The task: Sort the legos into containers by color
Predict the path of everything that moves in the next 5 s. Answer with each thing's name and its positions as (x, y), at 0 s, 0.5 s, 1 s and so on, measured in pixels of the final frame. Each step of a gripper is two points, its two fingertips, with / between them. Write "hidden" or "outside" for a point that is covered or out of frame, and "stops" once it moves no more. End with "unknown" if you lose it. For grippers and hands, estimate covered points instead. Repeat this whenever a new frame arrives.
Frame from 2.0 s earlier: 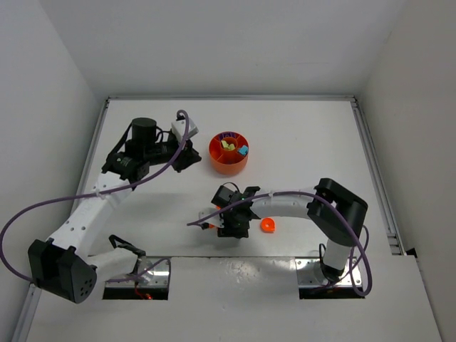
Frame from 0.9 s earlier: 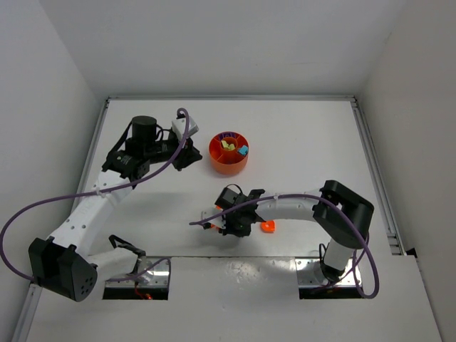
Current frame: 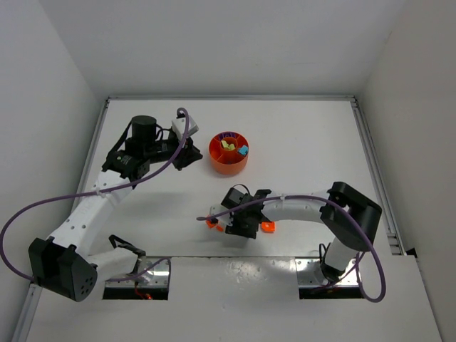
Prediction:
left gripper: (202, 157)/(202, 155) (202, 157)/(202, 155) (206, 158)/(205, 156) (214, 159)/(215, 157) (222, 160)/(224, 159) (227, 161)/(230, 160) (205, 155)/(208, 152) (182, 148)/(185, 145) (165, 143)/(167, 140) (167, 143)/(170, 140) (170, 144)/(171, 141)
right gripper: (229, 232)/(254, 237) (240, 234)/(253, 237) (255, 229)/(259, 230) (260, 211)/(266, 213) (265, 194)/(272, 196) (268, 181)/(276, 184) (255, 170)/(262, 172) (242, 160)/(247, 161) (232, 160)/(237, 160) (233, 159)/(237, 160) (226, 153)/(239, 159)

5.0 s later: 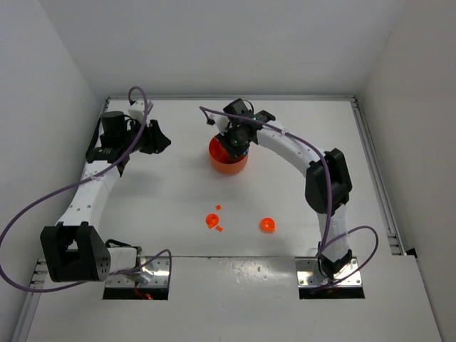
round orange lego piece: (267, 225) (267, 225) (267, 225) (267, 225) (261, 217) (242, 187) (211, 154) hidden hidden hidden hidden
left gripper: (170, 144)/(171, 141) (172, 148)/(173, 146) (174, 151)/(175, 149) (174, 152)/(175, 149) (174, 152)/(175, 150) (173, 152)/(175, 150) (173, 151)/(173, 148) (171, 150)/(172, 148) (169, 150)/(170, 147) stops
right gripper: (226, 152)/(239, 159) (247, 188)/(261, 201) (259, 212)/(272, 225) (262, 217)/(269, 225) (259, 211)/(264, 215) (244, 182)/(248, 184) (213, 154)/(217, 156) (211, 157)/(215, 159) (213, 161)/(217, 163) (215, 164)/(220, 166) (218, 167)/(223, 169)

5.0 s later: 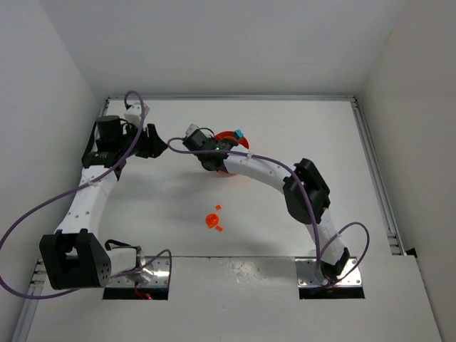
left gripper: (166, 149)/(167, 146) (167, 149)/(168, 146) (167, 149)/(169, 146) (167, 149)/(169, 146) (175, 159)/(177, 155) (199, 214)/(208, 199) (202, 228)/(227, 217) (202, 232)/(228, 206) (201, 228)/(229, 206) (203, 227)/(228, 209) (207, 226)/(224, 213)
right gripper: (218, 167)/(223, 169) (225, 171)/(230, 172) (225, 171)/(230, 172) (219, 170)/(232, 173) (223, 162)/(242, 171) (264, 153)/(280, 177) (277, 149)/(291, 177) stops

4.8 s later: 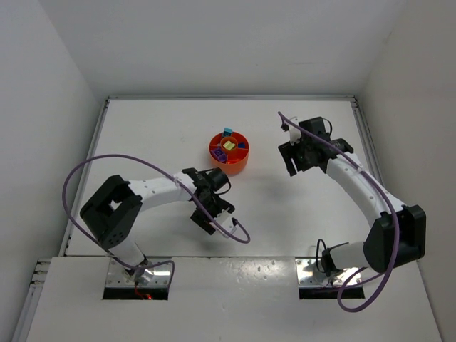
left gripper: (205, 227)/(227, 210) (210, 225)/(220, 216) (217, 209)/(225, 201) (223, 192)/(230, 185) (230, 175)/(235, 169) (236, 167)/(242, 160) (237, 167)/(243, 159) (237, 164)/(243, 156) (246, 168)/(250, 143) (228, 160)/(234, 142) (191, 163)/(197, 143)
right gripper: (279, 147)/(291, 176) (279, 147)/(291, 176) (280, 147)/(292, 176) (280, 148)/(292, 177) (280, 148)/(292, 177) (280, 148)/(292, 177) (280, 148)/(292, 177) (280, 148)/(292, 177) (281, 149)/(293, 179) (277, 155)/(287, 182) (247, 178)/(260, 200)

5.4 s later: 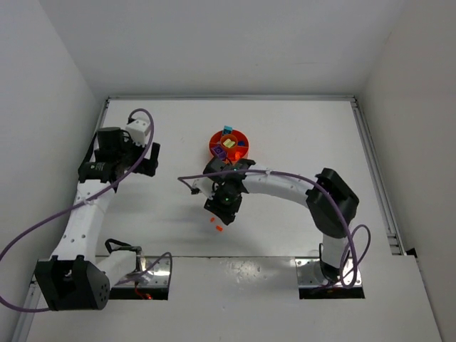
left gripper: (153, 175)/(158, 144) (147, 176)/(147, 145) (145, 176)/(144, 145) (144, 177)/(143, 146) (148, 180)/(146, 148) (149, 183)/(148, 151) (161, 186)/(164, 154) (188, 195)/(202, 169) (214, 207)/(237, 190) (217, 211)/(241, 197) (219, 213)/(243, 200)
right gripper: (206, 207)/(227, 224) (198, 219)/(224, 233) (206, 224)/(222, 232) (219, 217)/(223, 220) (235, 156)/(239, 159) (237, 148)/(242, 150) (235, 144)/(242, 150) (253, 138)/(261, 156) (278, 133)/(287, 162) stops

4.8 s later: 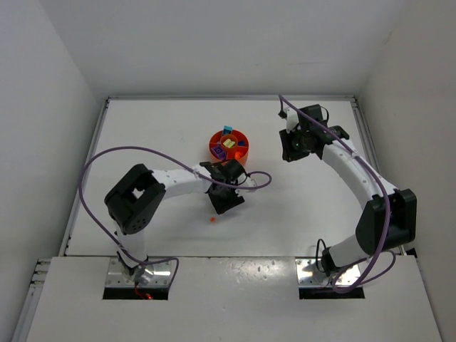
left gripper: (219, 214)/(244, 201) (219, 212)/(243, 200) (218, 211)/(239, 199) (218, 206)/(223, 205) (231, 186)/(235, 184) (237, 168)/(241, 166) (236, 158)/(239, 157) (235, 157)/(243, 152) (221, 157)/(231, 144) (183, 158)/(181, 137) (157, 160)/(147, 132)
right gripper: (280, 133)/(287, 161) (281, 133)/(287, 161) (281, 133)/(287, 161) (281, 132)/(287, 162) (282, 132)/(288, 161) (287, 130)/(291, 160) (289, 130)/(293, 159) (289, 130)/(293, 159) (275, 147)/(282, 172) (236, 195)/(251, 207) (209, 227)/(229, 231)

